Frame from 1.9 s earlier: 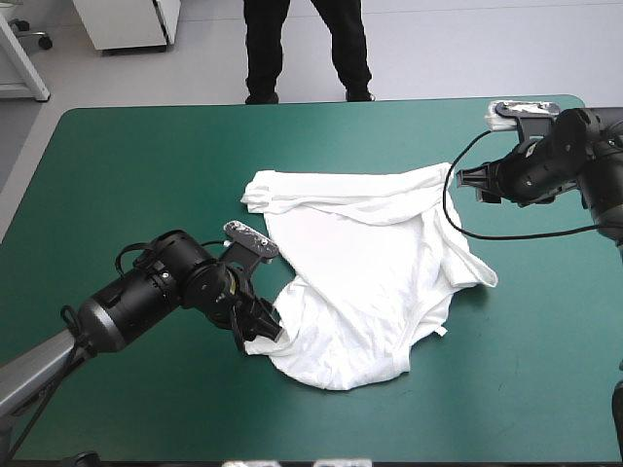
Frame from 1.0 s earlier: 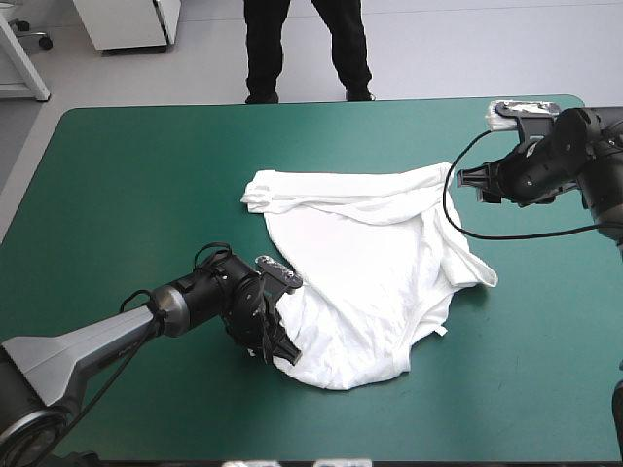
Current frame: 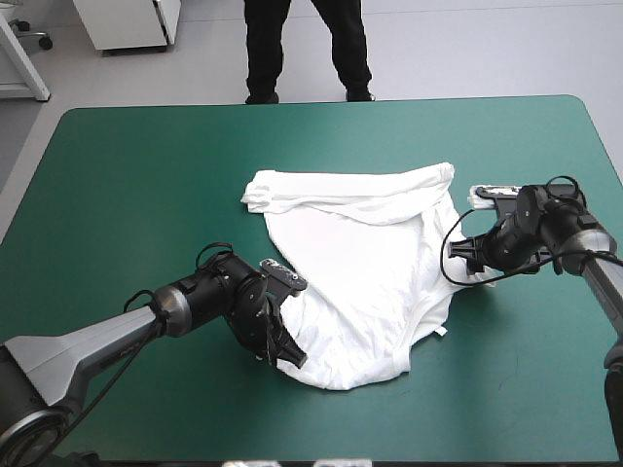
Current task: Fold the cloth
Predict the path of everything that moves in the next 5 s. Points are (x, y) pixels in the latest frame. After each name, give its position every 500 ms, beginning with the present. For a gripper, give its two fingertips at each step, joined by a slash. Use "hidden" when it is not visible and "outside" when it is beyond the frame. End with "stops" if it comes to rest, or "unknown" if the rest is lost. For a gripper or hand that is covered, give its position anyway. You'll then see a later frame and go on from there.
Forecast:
white T-shirt: (362, 270) (362, 270) (356, 224) (344, 174) (332, 157) (325, 184) (364, 268) (367, 267) stops
left gripper: (266, 350)/(261, 355) (266, 350)/(261, 355) (245, 229)/(241, 235) (165, 86)/(159, 95) (77, 7)/(72, 18) (2, 15)/(2, 27) (167, 110)/(164, 119) (198, 118)/(195, 126) (226, 125)/(224, 132) (230, 112)/(226, 130) (197, 102)/(191, 134)
right gripper: (467, 248)/(471, 273) (464, 266)/(468, 283) (478, 224)/(479, 232) (514, 95)/(517, 104) (562, 10)/(566, 20) (617, 11)/(620, 23) (507, 124)/(509, 133) (478, 134)/(480, 142) (449, 142)/(451, 149) (443, 129)/(445, 148) (463, 139)/(466, 169)

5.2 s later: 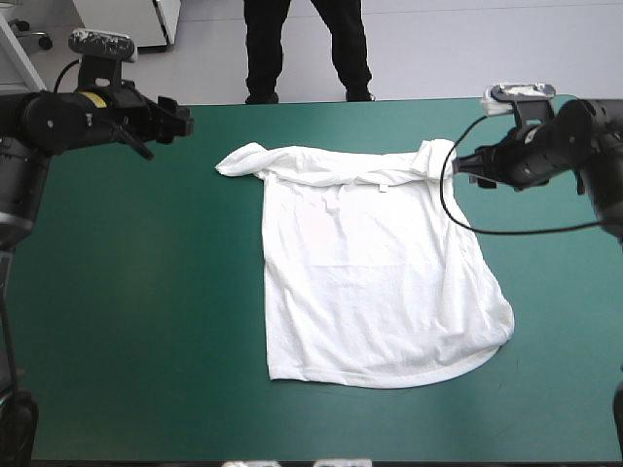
white T-shirt: (370, 267) (370, 267) (370, 267) (370, 267) (370, 267) (370, 267) (370, 267) (360, 225) (344, 152) (341, 106) (325, 113)
left gripper: (177, 104)/(169, 139) (222, 221)/(203, 255) (268, 300)/(252, 330) (279, 337)/(266, 361) (282, 361)/(275, 374) (281, 366)/(277, 373) (281, 366)/(277, 373) (264, 277)/(261, 283) (205, 125)/(202, 134) (146, 10)/(142, 15) (60, 0)/(56, 0)
right gripper: (476, 153)/(480, 186) (514, 214)/(517, 253) (516, 216)/(520, 257) (517, 217)/(521, 258) (509, 252)/(511, 288) (492, 289)/(495, 318) (484, 311)/(487, 322) (477, 258)/(479, 266) (485, 125)/(487, 134) (522, 10)/(524, 17) (550, 0)/(553, 0)

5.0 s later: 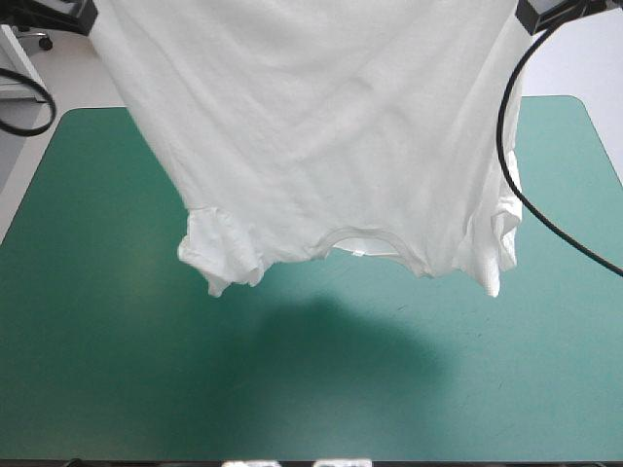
white T-shirt: (326, 112) (319, 125) (323, 82) (326, 109) (329, 183) (330, 241) (329, 281) (332, 293) stops
left gripper: (54, 0)/(49, 0) (123, 0)/(119, 0) (159, 0)/(156, 0) (191, 81)/(188, 86) (198, 236)/(195, 244) (185, 339)/(182, 347) (176, 395)/(173, 407) (185, 376)/(176, 414) (198, 321)/(194, 356) (212, 264)/(213, 295) (225, 207)/(232, 233)
right gripper: (555, 0)/(558, 0) (508, 0)/(511, 0) (480, 0)/(483, 0) (449, 92)/(452, 97) (447, 237)/(449, 244) (462, 333)/(464, 341) (469, 379)/(471, 390) (464, 343)/(466, 378) (467, 313)/(470, 350) (472, 283)/(474, 320) (476, 253)/(478, 291)

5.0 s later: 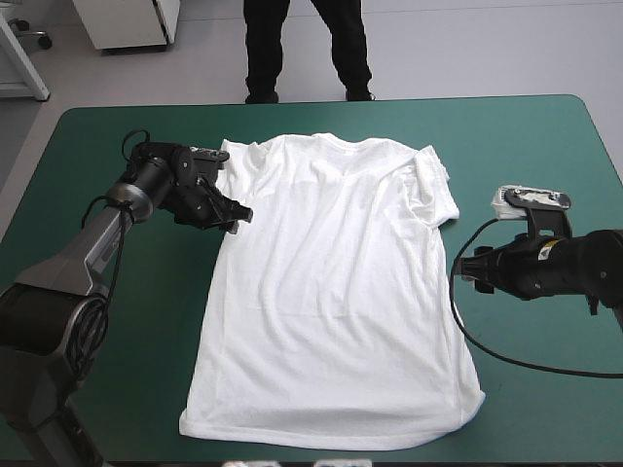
white T-shirt: (332, 294) (332, 294) (332, 294) (332, 294) (332, 294) (331, 263) (329, 212) (329, 163) (332, 130) (331, 155) (324, 226)
left gripper: (226, 204)/(233, 231) (226, 213)/(231, 239) (228, 219)/(231, 241) (231, 224)/(233, 240) (234, 229)/(236, 238) (223, 195)/(223, 202) (202, 134)/(201, 142) (188, 82)/(186, 90) (204, 64)/(202, 73) (219, 122)/(217, 129) (207, 264)/(203, 270)
right gripper: (476, 252)/(478, 290) (475, 245)/(477, 283) (466, 241)/(468, 273) (450, 240)/(452, 261) (435, 238)/(436, 249) (438, 203)/(440, 211) (454, 147)/(456, 155) (465, 96)/(467, 105) (453, 75)/(455, 83) (438, 124)/(440, 131) (443, 253)/(445, 260)

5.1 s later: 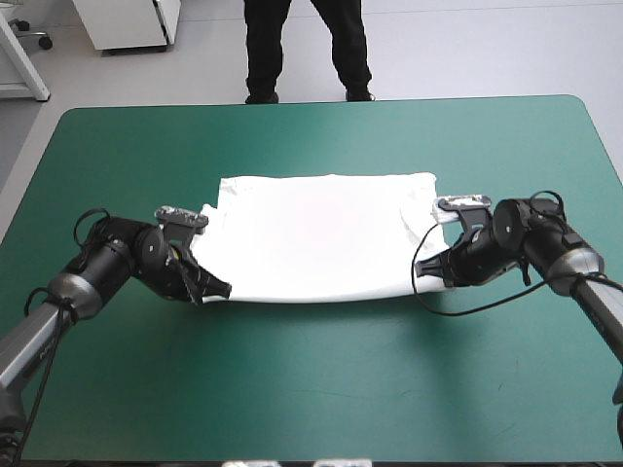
white T-shirt: (322, 238) (317, 270) (317, 270) (317, 270) (317, 270) (317, 270) (319, 270) stops
left gripper: (202, 290)/(199, 297) (195, 337)/(191, 344) (205, 314)/(193, 344) (184, 264)/(172, 296) (180, 239)/(170, 269) (194, 244)/(185, 271) (215, 246)/(208, 265) (241, 244)/(237, 254) (269, 245)/(262, 263) (271, 227)/(260, 253) (241, 219)/(226, 248)
right gripper: (445, 277)/(447, 284) (443, 312)/(445, 322) (431, 291)/(435, 322) (451, 244)/(457, 280) (454, 233)/(461, 270) (455, 233)/(462, 270) (457, 233)/(464, 270) (461, 234)/(467, 271) stops

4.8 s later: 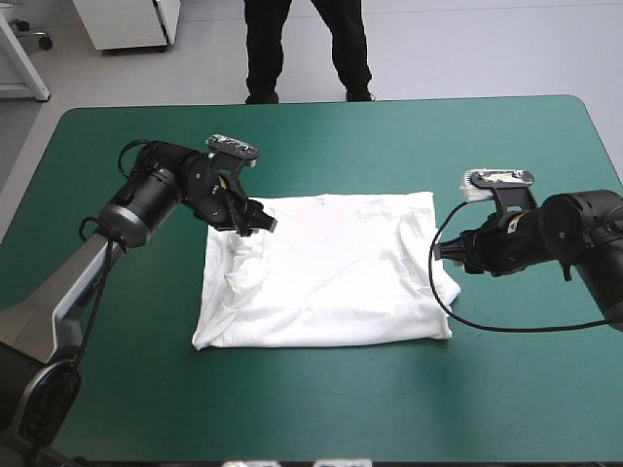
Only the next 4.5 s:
white T-shirt: (323, 270) (323, 270) (323, 270) (323, 270) (323, 270) (323, 270) (323, 255) (322, 240) (326, 226) (326, 219)
left gripper: (260, 206)/(246, 234) (221, 258)/(207, 288) (218, 311)/(206, 342) (215, 331)/(204, 351) (215, 335)/(207, 349) (214, 338)/(210, 346) (215, 303)/(212, 310) (217, 267)/(214, 274) (231, 211)/(228, 218) (232, 198)/(229, 205)
right gripper: (462, 234)/(469, 272) (462, 234)/(469, 272) (464, 238)/(470, 275) (465, 242)/(471, 279) (448, 274)/(453, 306) (431, 305)/(435, 332) (432, 282)/(436, 301) (434, 259)/(436, 270) (434, 209)/(436, 217) (426, 200)/(428, 207)

